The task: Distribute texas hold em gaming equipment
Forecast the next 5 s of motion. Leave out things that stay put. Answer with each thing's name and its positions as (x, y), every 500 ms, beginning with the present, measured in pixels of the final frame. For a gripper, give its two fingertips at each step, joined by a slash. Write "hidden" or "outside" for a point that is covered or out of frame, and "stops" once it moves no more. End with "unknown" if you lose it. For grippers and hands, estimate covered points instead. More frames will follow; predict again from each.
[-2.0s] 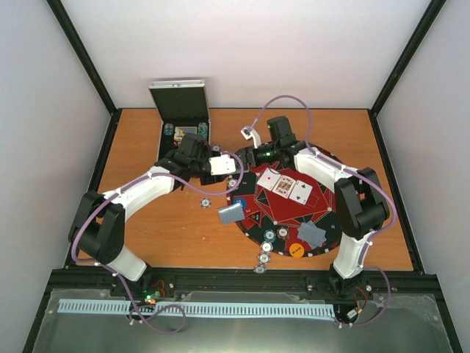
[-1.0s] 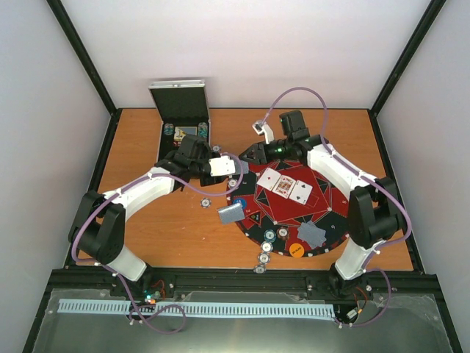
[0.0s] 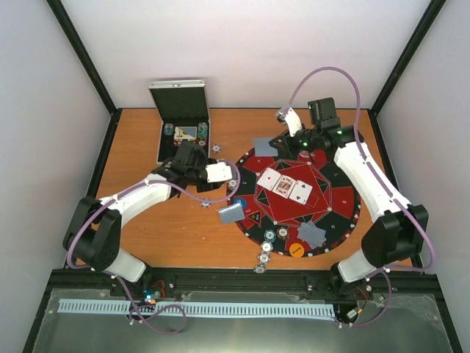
blue-backed playing card: (265, 147) (292, 175) (320, 203) (320, 204) (319, 203) (317, 201) stops
robot's left gripper: (221, 167)/(223, 181) (214, 165)/(218, 179) (214, 164)/(218, 178) (215, 161)/(218, 175) (216, 160)/(219, 174) stops
robot's right gripper: (272, 144)/(272, 144) (312, 184)/(312, 184) (320, 200)/(320, 200) (322, 199)/(322, 199) (322, 196)/(322, 195) (319, 192)/(319, 192) (318, 194)/(320, 189) (318, 173)/(333, 151) (246, 141)/(262, 128) (226, 161)/(237, 155) (228, 160)/(233, 157)

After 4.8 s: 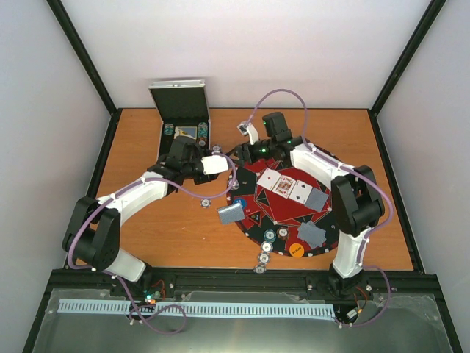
blue-backed playing card: hidden hidden (230, 159) (239, 155) (286, 149) (327, 202) (332, 216) (336, 214) (335, 210) stops
robot's right gripper: (225, 158)/(233, 154) (227, 161)/(230, 159) (229, 157)/(229, 157) (246, 149)/(246, 149) (294, 143)/(295, 143) (328, 201)/(328, 200) (331, 208)/(331, 208) (338, 204)/(338, 204) (337, 200)/(338, 200) (336, 199)/(336, 199) (335, 202)/(339, 196)

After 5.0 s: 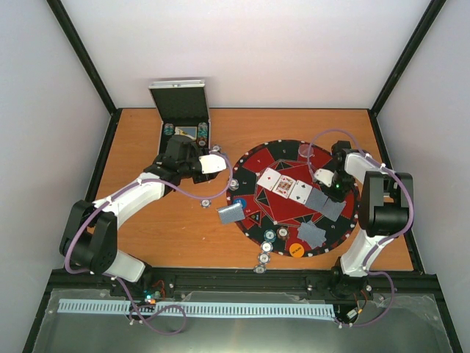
robot's left gripper: (217, 155)/(220, 170) (215, 157)/(219, 171) (195, 168)/(200, 180) (185, 190)/(188, 205) (188, 187)/(187, 206) (190, 185)/(187, 210) (186, 156)/(197, 182) (126, 157)/(155, 159) (116, 171)/(144, 169) (125, 166)/(152, 165) (127, 163)/(153, 163)
robot's right gripper: (335, 202)/(338, 197) (338, 193)/(353, 172) (336, 149)/(358, 127) (324, 156)/(342, 132) (323, 157)/(339, 132) (316, 154)/(334, 130) (324, 134)/(355, 125) (319, 164)/(348, 161) (313, 169)/(340, 167) (311, 167)/(337, 164) (312, 167)/(338, 164)

